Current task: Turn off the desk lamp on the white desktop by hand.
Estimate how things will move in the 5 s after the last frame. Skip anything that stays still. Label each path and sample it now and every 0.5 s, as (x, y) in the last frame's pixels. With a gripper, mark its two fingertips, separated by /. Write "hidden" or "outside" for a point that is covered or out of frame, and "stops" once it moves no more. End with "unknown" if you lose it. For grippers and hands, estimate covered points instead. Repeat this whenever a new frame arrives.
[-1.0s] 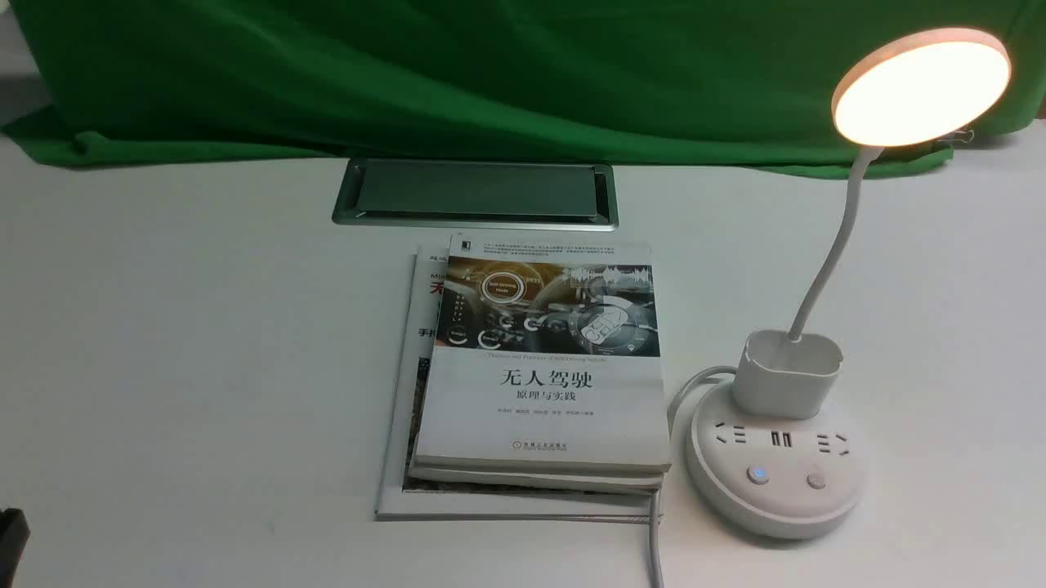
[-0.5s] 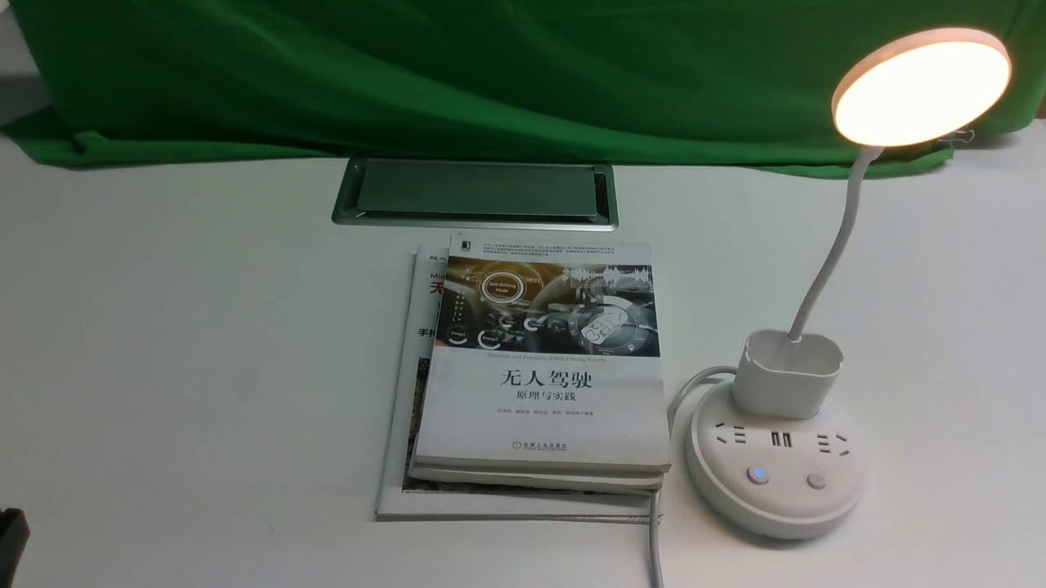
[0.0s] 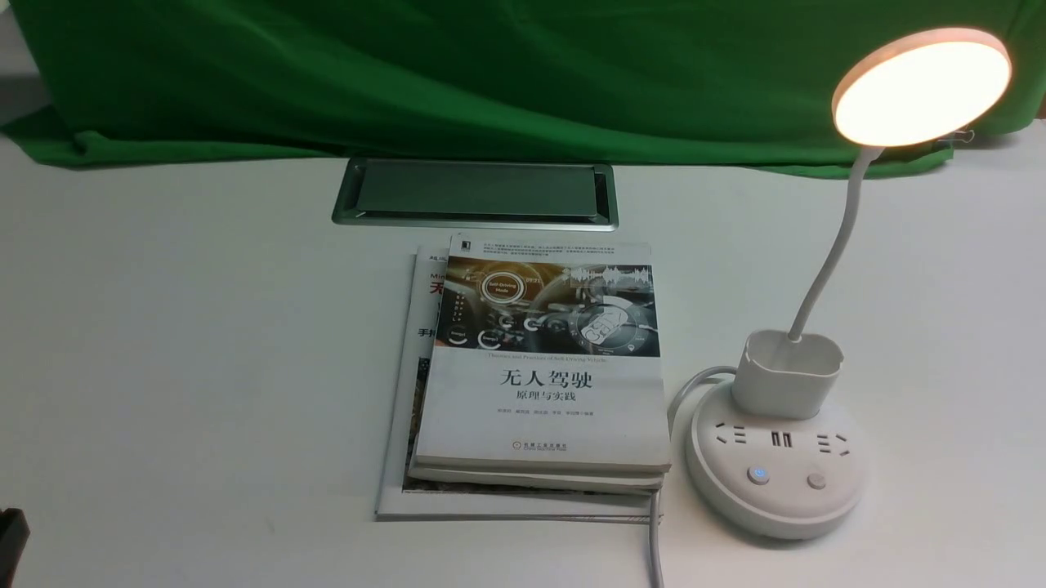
right gripper: outside outside outside (827, 469)/(837, 493) (776, 447)/(784, 470) (777, 436)/(785, 458) stops

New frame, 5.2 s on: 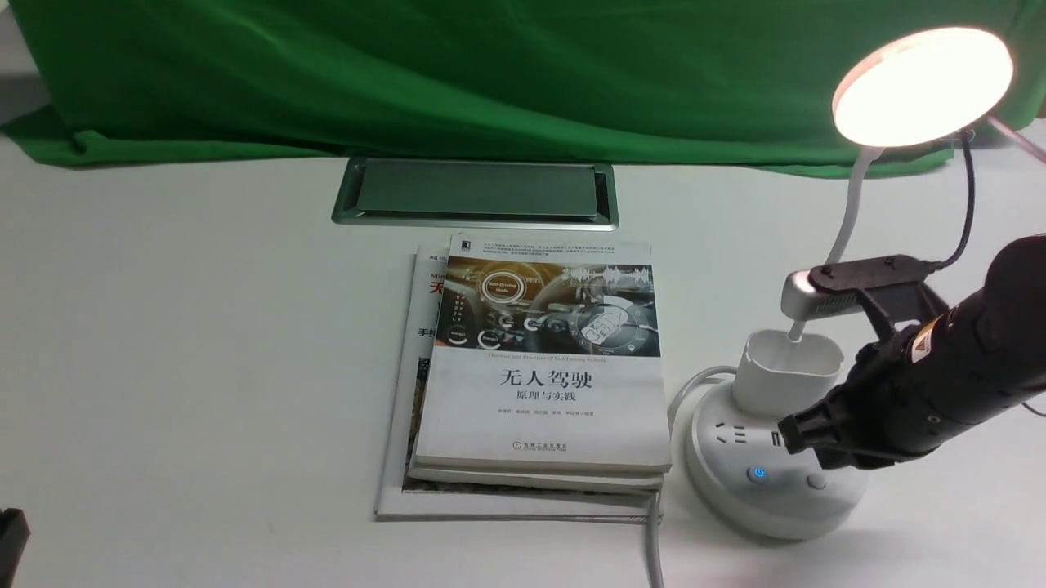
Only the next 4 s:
right gripper: (783, 426)/(791, 449) (779, 430)/(787, 453) (788, 422)/(796, 445) (829, 433)/(837, 457) (966, 482)/(976, 510) outside outside outside outside

